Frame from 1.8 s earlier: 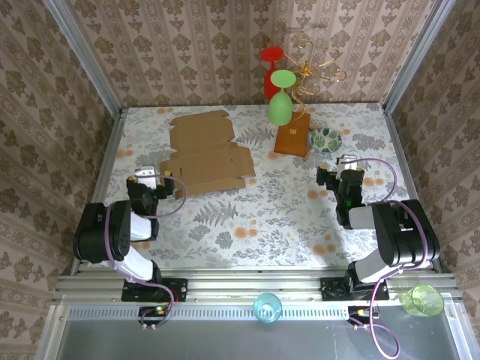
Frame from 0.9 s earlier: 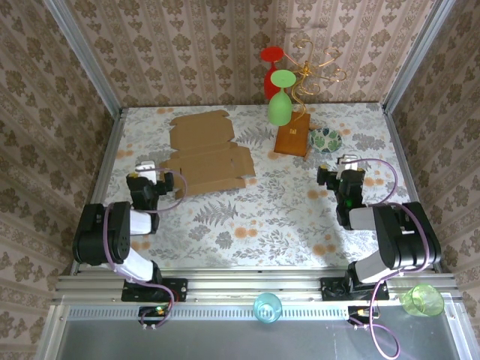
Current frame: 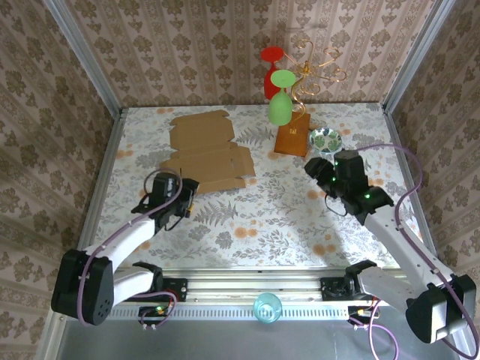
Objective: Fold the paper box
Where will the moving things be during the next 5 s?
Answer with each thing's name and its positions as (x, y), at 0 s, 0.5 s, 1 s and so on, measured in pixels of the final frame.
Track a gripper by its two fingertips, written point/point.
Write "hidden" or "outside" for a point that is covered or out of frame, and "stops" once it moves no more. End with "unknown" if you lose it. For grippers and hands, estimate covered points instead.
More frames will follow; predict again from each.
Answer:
brown cardboard box: (205, 155) (214, 150) (222, 146) (228, 143) (232, 144) (236, 144) (248, 161) (259, 179) (265, 190) stops
robot's left gripper: (191, 202)/(196, 186) (200, 194)/(201, 183) (209, 171)/(209, 171) (220, 169)/(220, 169) (223, 169)/(223, 169) (215, 172)/(215, 162) (146, 183)/(147, 168) (151, 168)/(155, 155) (184, 155)/(192, 144) (213, 151)/(221, 143) (233, 153)/(241, 145)
robot's right gripper: (310, 164)/(321, 175) (296, 175)/(302, 188) (273, 178)/(278, 190) (242, 169)/(244, 179) (242, 167)/(244, 175) (246, 164)/(246, 164) (253, 139)/(253, 139) (276, 120)/(276, 120) (274, 149)/(274, 149) stops

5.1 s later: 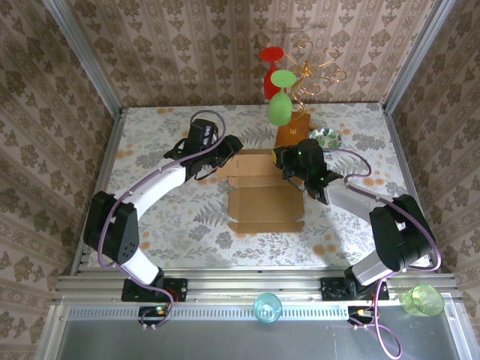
brown cardboard box: (264, 190) (264, 189) (265, 188) (264, 188) (263, 189) (264, 190) (264, 190) (260, 184) (258, 180) stops
robot's left gripper: (233, 153)/(241, 146) (235, 154)/(241, 149) (233, 158)/(240, 150) (237, 156)/(240, 152) (235, 156)/(235, 156) (235, 158)/(235, 158) (235, 158)/(235, 158) (211, 157)/(215, 149) (205, 185)/(206, 183) (221, 178)/(222, 173) (224, 179)/(227, 172)
robot's right gripper: (273, 151)/(273, 151) (273, 150)/(273, 150) (273, 149)/(273, 150) (272, 150)/(272, 150) (276, 155)/(275, 162) (271, 151)/(270, 158) (267, 148)/(266, 152) (269, 147)/(269, 147) (273, 139)/(273, 140) (273, 140)/(273, 141) (277, 137)/(277, 138)

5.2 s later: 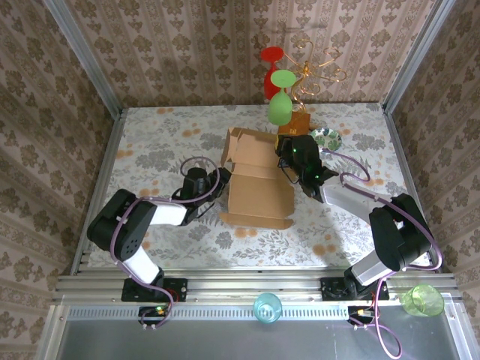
brown cardboard box: (259, 178) (261, 181) (264, 183) (265, 184) (270, 185) (274, 186) (275, 186) (275, 185) (274, 185) stops
robot's left gripper: (226, 180)/(230, 172) (214, 188)/(221, 179) (186, 185)/(190, 180) (199, 174)/(204, 172) (217, 170)/(224, 172) (226, 175)/(233, 178) (233, 176)/(241, 179) (235, 177)/(241, 179) (234, 176)/(242, 178) (234, 177)/(243, 179) (234, 175)/(240, 176)
robot's right gripper: (278, 137)/(278, 138) (275, 138)/(275, 138) (267, 145)/(267, 145) (266, 149)/(266, 149) (267, 145)/(267, 146) (266, 146)/(266, 146) (266, 146)/(266, 146) (267, 147)/(267, 147) stops

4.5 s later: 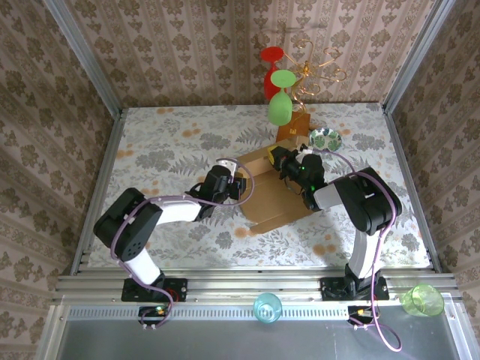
brown cardboard box: (273, 184) (271, 184) (269, 184) (267, 184) (265, 184) (263, 184) (256, 184) (250, 185) stops
robot's left gripper: (234, 177)/(243, 179) (234, 175)/(240, 176) (233, 173)/(241, 173) (233, 171)/(237, 171) (230, 169)/(236, 169) (231, 168)/(232, 168) (228, 168)/(229, 168) (217, 165)/(218, 165) (216, 167)/(217, 167) stops
robot's right gripper: (268, 149)/(268, 149) (268, 149)/(268, 149) (266, 150)/(266, 150) (266, 149)/(266, 149) (264, 150)/(264, 150) (263, 150)/(263, 150) (266, 153)/(265, 162) (298, 145)/(299, 155) (286, 153)/(289, 162) (282, 171)/(288, 181) (277, 167)/(282, 175)

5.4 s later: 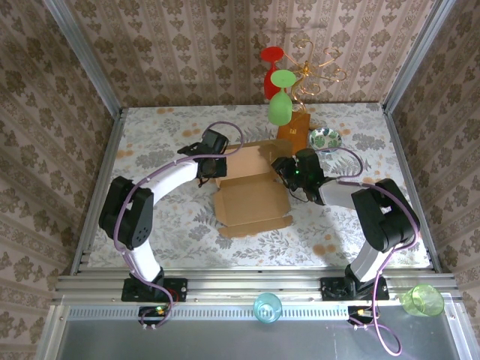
brown cardboard box: (252, 187) (253, 186) (253, 186) (253, 187) (254, 187) (249, 185) (244, 184) (242, 187) (242, 187) (244, 186) (248, 185)
robot's left gripper: (216, 170)/(217, 170) (217, 169)/(218, 169) (217, 169)/(218, 169) (217, 170)/(218, 170) (218, 169)/(219, 169) (216, 166)/(217, 166) (210, 161)/(211, 162) (215, 164)/(216, 164) stops
robot's right gripper: (273, 164)/(278, 172) (265, 167)/(270, 175) (266, 161)/(271, 168) (278, 129)/(282, 136) (269, 137)/(275, 144) (275, 131)/(283, 138) (304, 141)/(308, 144) (287, 157)/(291, 158) (277, 158)/(282, 158) (274, 157)/(283, 156) (272, 156)/(283, 153)

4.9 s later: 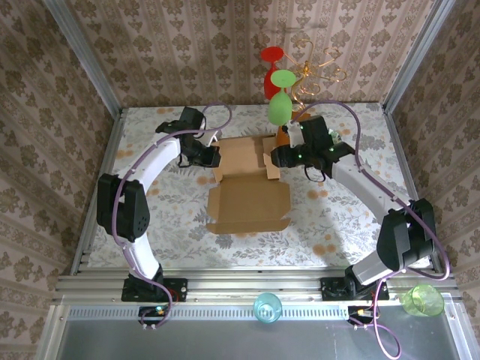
brown cardboard box: (247, 185) (250, 185) (251, 186) (253, 185) (257, 182) (257, 181) (258, 180) (260, 179) (255, 188) (251, 192) (251, 193)
robot's left gripper: (218, 164)/(219, 164) (218, 165)/(219, 165) (219, 165)/(220, 166) (219, 166)/(220, 166) (222, 161)/(223, 161) (223, 162)/(224, 162) (223, 162)/(224, 162) (226, 160)/(227, 161) (225, 170)/(227, 170) (226, 172)/(226, 172) (222, 174)/(228, 174)
robot's right gripper: (273, 156)/(283, 154) (279, 156)/(279, 156) (278, 155)/(283, 154) (277, 159)/(279, 158) (283, 152)/(285, 151) (283, 153)/(287, 152) (285, 151)/(286, 151) (288, 150)/(289, 150) (284, 162)/(285, 162) (281, 167)/(282, 166) (280, 169)/(281, 169)

